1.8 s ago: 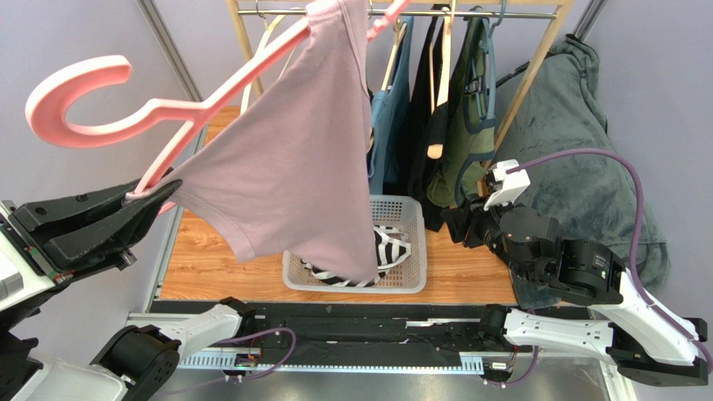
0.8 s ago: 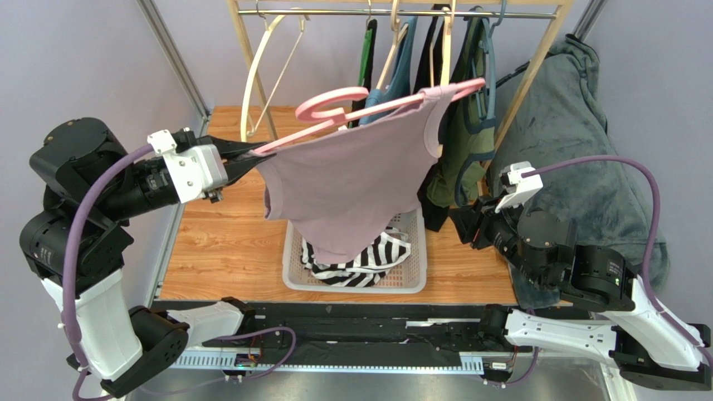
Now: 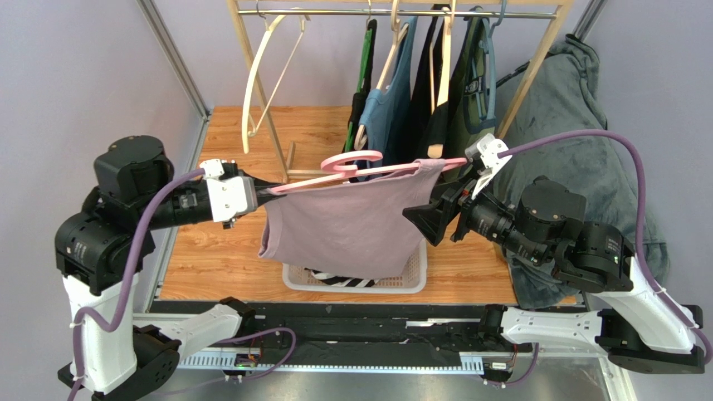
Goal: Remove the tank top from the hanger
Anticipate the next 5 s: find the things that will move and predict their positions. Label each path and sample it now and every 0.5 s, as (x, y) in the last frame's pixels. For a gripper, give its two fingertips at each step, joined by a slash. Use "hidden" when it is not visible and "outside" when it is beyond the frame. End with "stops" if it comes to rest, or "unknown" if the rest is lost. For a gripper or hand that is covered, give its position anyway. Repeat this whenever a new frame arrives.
pink plastic hanger: (362, 172) (359, 178) (359, 178) (358, 178) (349, 193) (355, 181) (367, 146) (378, 177) (382, 207) (386, 220) (398, 210)
mauve tank top: (348, 224) (347, 228) (352, 227) (357, 224) (356, 227) (356, 230) (338, 231) (334, 245) (339, 255) (338, 256) (340, 246)
robot's left gripper: (286, 188)/(287, 192) (285, 197)/(286, 202) (285, 196)/(286, 201) (282, 199)/(283, 203) (266, 216)/(267, 220) (274, 213)/(275, 218) (291, 170)/(292, 174) (310, 190)/(310, 194) (313, 215)/(312, 219) (311, 216)/(310, 221) (309, 180)/(310, 230)
robot's right gripper: (404, 209)/(425, 193) (413, 196)/(431, 184) (417, 184)/(417, 184) (446, 188)/(446, 188) (452, 181)/(452, 181) (470, 181)/(470, 181) (447, 192)/(474, 185) (476, 177)/(499, 156) (417, 230)/(425, 201) (411, 235)/(414, 222) (427, 220)/(428, 219)

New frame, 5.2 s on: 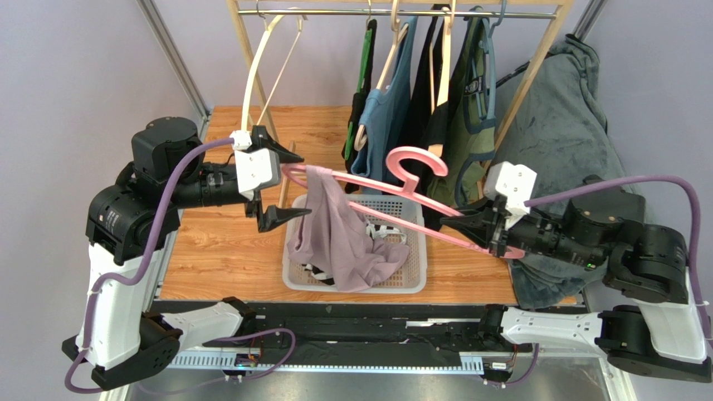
pink plastic hanger: (403, 202) (438, 191) (428, 193) (427, 193) (462, 205) (508, 200) (484, 195) (435, 237) (401, 257) (400, 252) (372, 233)
mauve tank top: (341, 239) (362, 225) (356, 227) (352, 227) (345, 209) (338, 212) (348, 250) stops
robot's left gripper: (304, 162)/(312, 210) (303, 164)/(313, 191) (328, 188)/(337, 220) (338, 200)/(338, 200) (319, 170)/(319, 170) (323, 142)/(323, 142) (338, 144)/(352, 184) (310, 168)/(318, 219) (322, 233)/(310, 277) (318, 247)/(317, 253) (305, 248)/(305, 248)
robot's right gripper: (442, 217)/(442, 217) (467, 216)/(468, 215) (456, 215)/(456, 215) (444, 219)/(445, 218) (485, 227)/(485, 226) (531, 233)/(532, 232) (509, 226)/(510, 225) (462, 253)/(462, 252) (431, 269)/(431, 269) (433, 267)/(433, 266) (447, 250)/(460, 215)

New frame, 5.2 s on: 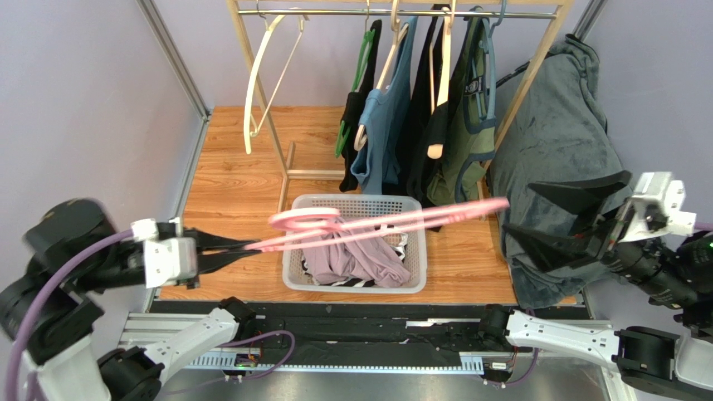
pink plastic hanger: (359, 224) (275, 120) (273, 122) (280, 85) (285, 68) (293, 68) (296, 68) (297, 63) (300, 62) (305, 63) (309, 61)
robot's left gripper: (265, 244)/(265, 244) (220, 198)/(220, 198) (230, 189)/(230, 189) (250, 140)/(250, 140) (247, 115)/(248, 115) (272, 114)/(272, 114) (266, 112)/(266, 112) (273, 104)/(273, 104) (274, 104)/(274, 104) (281, 102)/(281, 102) (256, 104)/(291, 120)
robot's right gripper: (501, 220)/(523, 185) (501, 182)/(529, 165) (496, 182)/(525, 170) (482, 180)/(512, 169) (473, 185)/(503, 173) (470, 191)/(498, 179) (471, 196)/(498, 184) (466, 200)/(491, 189) (462, 204)/(484, 193) stops

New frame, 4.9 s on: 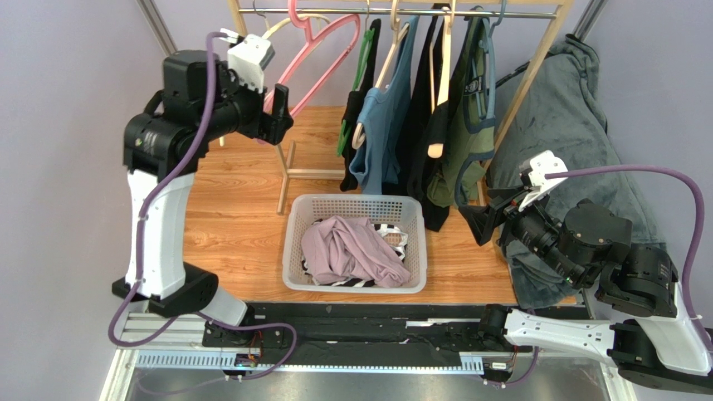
pink plastic hanger: (310, 61) (305, 60) (307, 63) (306, 65) (309, 66) (311, 66) (306, 66) (308, 64) (308, 68) (313, 73) (317, 75)
green hanger: (356, 85) (356, 85) (356, 85) (356, 85) (356, 85) (356, 85) (355, 85) (352, 84) (362, 85) (392, 90) (399, 86)
black tank top: (358, 115) (358, 115) (358, 115) (358, 115) (359, 116) (360, 116) (358, 115) (357, 115) (363, 116) (383, 122) (393, 122)
blue tank top on wooden hanger: (384, 117) (384, 117) (384, 117) (384, 117) (386, 117) (387, 118) (384, 117) (382, 117) (386, 118) (404, 123) (418, 126)
robot's left gripper: (258, 106)/(293, 121) (290, 90)/(320, 127) (341, 81)/(372, 103) (336, 73)/(370, 95) (334, 66)/(366, 85) (350, 71)/(380, 88) (329, 80)/(359, 96) (331, 92)/(353, 104) (356, 100)/(358, 101) (394, 110)/(396, 111) (394, 102)/(396, 103)
robot's right gripper: (457, 206)/(483, 193) (451, 205)/(474, 197) (451, 213)/(471, 207) (451, 215)/(471, 209) (449, 217)/(468, 212) (449, 217)/(467, 213) (449, 219)/(468, 214) (454, 221)/(472, 217) (456, 220)/(474, 216) (461, 217)/(479, 213) (468, 218)/(487, 215)

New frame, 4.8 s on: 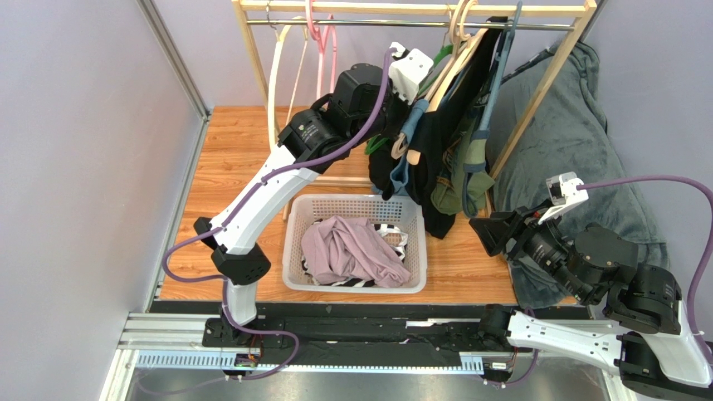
pink plastic hanger: (322, 76) (311, 74) (313, 69) (311, 65) (309, 59) (309, 61) (304, 65) stops
green hanger: (414, 92) (379, 78) (333, 76) (338, 74) (341, 66) (342, 64) (292, 39) (277, 21) (334, 38) (309, 10) (302, 31)
black tank top: (399, 129) (384, 113) (357, 113) (355, 112) (359, 106) (358, 106) (342, 105) (344, 125) (361, 153) (357, 120) (355, 121)
robot's left gripper: (407, 110)/(409, 111) (364, 93)/(365, 94) (322, 90)/(324, 91) (323, 94)/(325, 94) (324, 93)/(326, 94) (324, 87)/(325, 88) (252, 75)/(254, 77) (225, 98)/(227, 101) (268, 102)/(270, 105) (231, 66)/(233, 69) (255, 74)/(257, 77)
robot's right gripper: (469, 219)/(487, 215) (466, 218)/(484, 214) (465, 218)/(484, 214) (457, 218)/(476, 214) (455, 219)/(474, 215) (458, 220)/(477, 216) (458, 220)/(476, 217) (456, 220)/(475, 217) (454, 221)/(473, 218) stops

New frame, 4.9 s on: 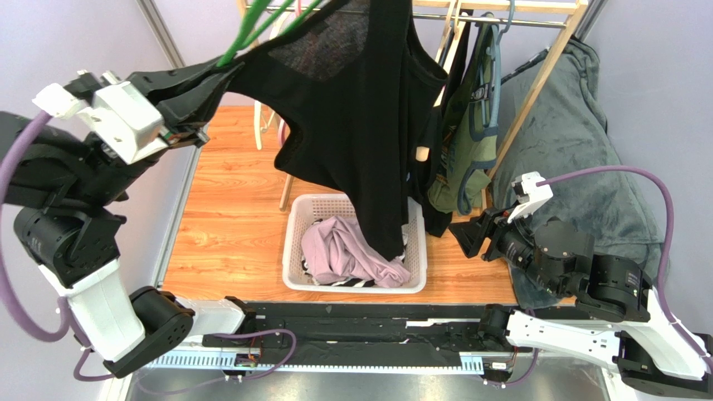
green hanger: (284, 6) (358, 111) (359, 178) (361, 182) (363, 185) (365, 188) (365, 190) (366, 197) (368, 205) (365, 209) (368, 211)
black tank top: (351, 106) (367, 170) (355, 229) (356, 233) (356, 235) (356, 237) (356, 235) (372, 234) (383, 231) (380, 229) (374, 235)
robot's left gripper: (238, 56)/(240, 59) (274, 143)/(275, 146) (295, 201)/(296, 203) (299, 207)/(299, 209) (296, 207)/(297, 209) (297, 210)/(297, 212) (297, 210)/(297, 212) (296, 213)/(297, 215) (292, 227)/(292, 229) (287, 229)/(287, 232) (280, 232)/(280, 235)
robot's right gripper: (448, 224)/(466, 221) (451, 225)/(469, 221) (427, 218)/(447, 209) (413, 213)/(432, 195) (404, 216)/(424, 202) (398, 204)/(411, 194) (403, 199)/(403, 199) (472, 186)/(472, 186) (478, 187)/(478, 187) (485, 181)/(485, 181) (466, 184)/(466, 184)

